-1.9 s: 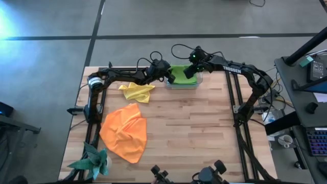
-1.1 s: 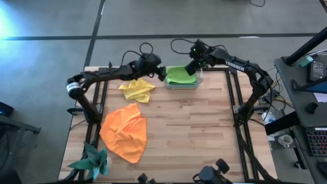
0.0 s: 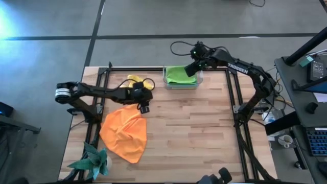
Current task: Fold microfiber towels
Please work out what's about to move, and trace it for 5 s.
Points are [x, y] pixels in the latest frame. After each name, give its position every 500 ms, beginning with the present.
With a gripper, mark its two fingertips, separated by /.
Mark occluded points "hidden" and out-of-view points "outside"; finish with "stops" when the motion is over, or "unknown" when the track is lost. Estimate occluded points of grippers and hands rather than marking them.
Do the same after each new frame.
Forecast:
yellow microfiber towel: [137, 90] [137, 90] [137, 90] [138, 91] [142, 94] [146, 100] [151, 108] [156, 116] [160, 128] [161, 130] [161, 133]
robot's left gripper: [148, 94]/[150, 99] [147, 97]/[148, 102] [147, 99]/[148, 103] [147, 100]/[148, 101] [149, 97]/[149, 97] [147, 94]/[147, 94] [153, 95]/[153, 95] [156, 108]/[156, 108] [157, 131]/[157, 131] [161, 135]/[161, 135] [162, 133]/[162, 133]
robot's right gripper: [193, 68]/[195, 67] [193, 69]/[195, 67] [193, 69]/[195, 68] [192, 70]/[193, 69] [188, 81]/[189, 79] [189, 87]/[190, 86] [186, 96]/[187, 94] [183, 111]/[184, 109] [172, 120]/[172, 117] [167, 124]/[165, 118] [164, 135]/[162, 130]

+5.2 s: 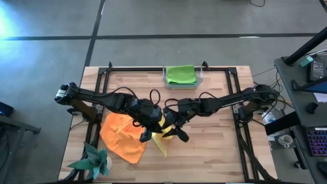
yellow microfiber towel: [161, 133] [162, 134] [162, 134] [162, 134] [162, 134] [163, 134] [164, 134] [166, 132] [166, 130] stops
robot's left gripper: [163, 132]/[163, 132] [159, 132]/[159, 132] [158, 129]/[158, 129] [157, 132]/[157, 132] [160, 131]/[160, 131] [163, 123]/[163, 123] [163, 118]/[163, 118] [163, 117]/[163, 117] [164, 115]/[164, 115] [164, 113]/[164, 113] [164, 112]/[164, 112]
robot's right gripper: [163, 137]/[160, 132] [169, 142]/[166, 138] [169, 143]/[166, 139] [167, 135]/[165, 131] [164, 134]/[162, 131] [168, 140]/[166, 137] [167, 139]/[165, 136] [165, 134]/[164, 131] [172, 136]/[171, 133] stops

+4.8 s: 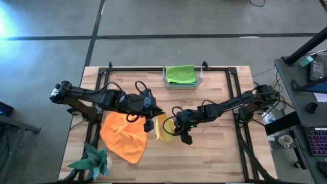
yellow microfiber towel: [165, 128] [168, 127] [173, 127] [178, 133] [181, 135] [179, 134] [178, 129] [176, 128] [176, 130] stops
robot's left gripper: [164, 112]/[164, 112] [164, 112]/[164, 112] [164, 118]/[164, 118] [162, 128]/[162, 128] [158, 138]/[158, 138] [160, 140]/[160, 140] [159, 114]/[159, 114] [157, 113]/[157, 113] [156, 123]/[156, 123] [156, 132]/[156, 132] [156, 134]/[156, 134]
robot's right gripper: [173, 135]/[173, 134] [179, 134]/[179, 134] [193, 124]/[193, 124] [203, 125]/[203, 125] [210, 139]/[210, 139] [208, 140]/[208, 140] [201, 116]/[201, 116] [194, 118]/[194, 118] [195, 126]/[195, 126] [196, 131]/[196, 131] [196, 134]/[196, 134]

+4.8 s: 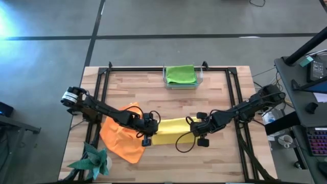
yellow microfiber towel: [176, 131] [175, 132] [175, 132] [175, 133] [176, 134] [176, 136] [176, 136] [177, 130] [178, 117] stops
robot's left gripper: [156, 134]/[156, 134] [155, 138]/[155, 138] [155, 138]/[154, 142] [156, 132]/[156, 136] [159, 134]/[159, 136] [156, 145]/[156, 147] [157, 133]/[157, 136] [158, 118]/[159, 121] [156, 107]/[156, 109] [152, 98]/[152, 101] [146, 90]/[146, 93]
robot's right gripper: [196, 132]/[196, 132] [195, 136]/[195, 135] [196, 138]/[196, 134] [190, 138]/[190, 134] [187, 140]/[188, 136] [188, 141]/[189, 138] [189, 138]/[190, 136] [192, 129]/[194, 127] [192, 115]/[194, 113] [178, 120]/[179, 118] [168, 122]/[170, 120]

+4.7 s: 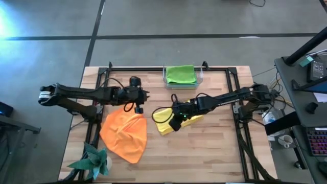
yellow microfiber towel: [178, 117] [178, 117] [178, 117] [179, 119] [186, 125] [193, 127] stops
robot's left gripper: [149, 93]/[150, 95] [144, 90]/[145, 93] [143, 91]/[143, 94] [143, 94]/[143, 97] [142, 102]/[143, 105] [143, 106]/[144, 108] [147, 107]/[147, 112] [162, 105]/[162, 111] [175, 107]/[175, 113] [183, 110]/[183, 116] [187, 114]/[187, 120]
robot's right gripper: [173, 120]/[174, 119] [168, 124]/[169, 124] [165, 129]/[165, 129] [172, 136]/[172, 136] [191, 148]/[191, 148] [202, 146]/[202, 146] [199, 148]/[199, 148] [203, 133]/[203, 133] [210, 127]/[210, 127] [216, 124]/[216, 124] [215, 124]/[215, 124]

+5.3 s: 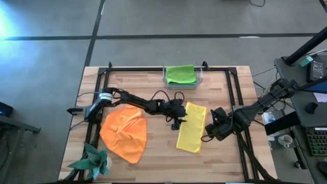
yellow microfiber towel: [192, 127] [187, 125] [181, 123] [179, 123] [177, 123] [175, 123] stops
robot's left gripper: [187, 115]/[187, 121] [178, 115]/[179, 120] [169, 114]/[171, 120] [172, 118]/[173, 124] [172, 129]/[172, 135] [163, 130]/[162, 136] [163, 134]/[161, 140] [162, 141]/[161, 147] [164, 143]/[163, 149] [165, 143]/[164, 149] [165, 143]/[164, 146]
robot's right gripper: [214, 125]/[214, 125] [213, 125]/[213, 125] [213, 125]/[213, 125] [213, 125]/[213, 125] [212, 125]/[212, 125] [210, 127]/[210, 127] [195, 137]/[196, 136] [190, 146]/[189, 140] [185, 149]/[184, 143] stops

